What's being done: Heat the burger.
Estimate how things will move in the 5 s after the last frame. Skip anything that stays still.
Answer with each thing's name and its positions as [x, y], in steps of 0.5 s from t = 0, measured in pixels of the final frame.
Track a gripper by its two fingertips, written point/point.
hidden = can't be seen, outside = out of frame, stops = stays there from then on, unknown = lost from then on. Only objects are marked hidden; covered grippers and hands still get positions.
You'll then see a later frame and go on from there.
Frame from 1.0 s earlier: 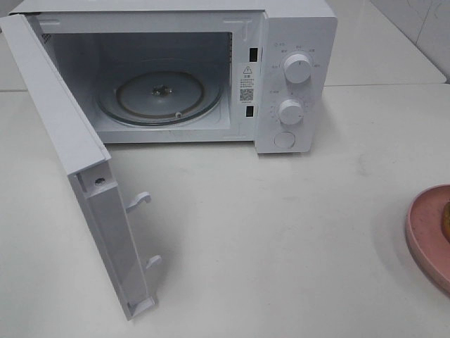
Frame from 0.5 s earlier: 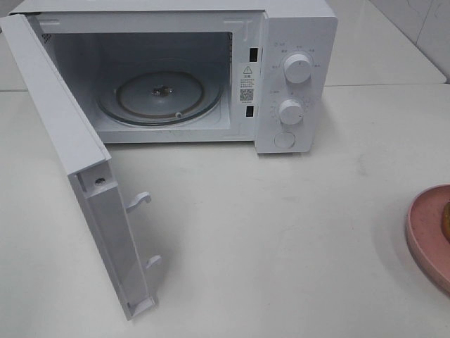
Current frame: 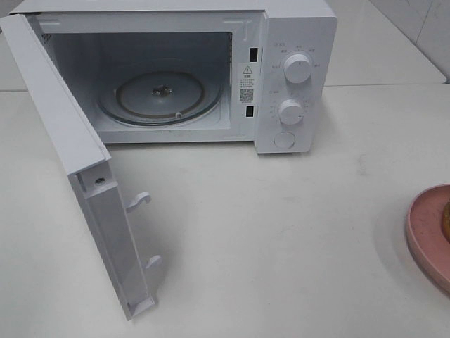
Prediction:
white microwave door: [82, 162] [82, 162] [82, 162] [82, 162] [82, 162] [82, 162] [82, 162] [82, 162] [127, 131] [134, 105] [139, 88]
black robot gripper: outside outside outside outside outside outside outside [30, 114]/[27, 161] [91, 106]/[100, 144] [136, 84]/[159, 113] [177, 73]/[209, 94]

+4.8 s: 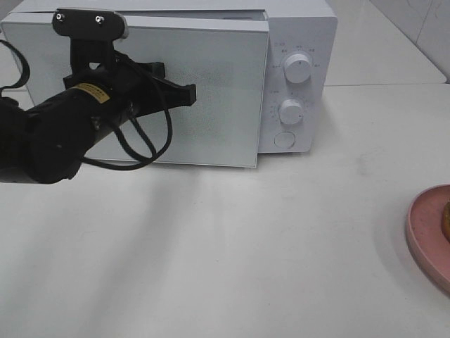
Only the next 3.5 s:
black robot gripper: [163, 71]/[194, 94] [199, 75]/[231, 94] [199, 91]/[229, 110] [187, 142]/[210, 164] [174, 179]/[188, 206] outside outside outside

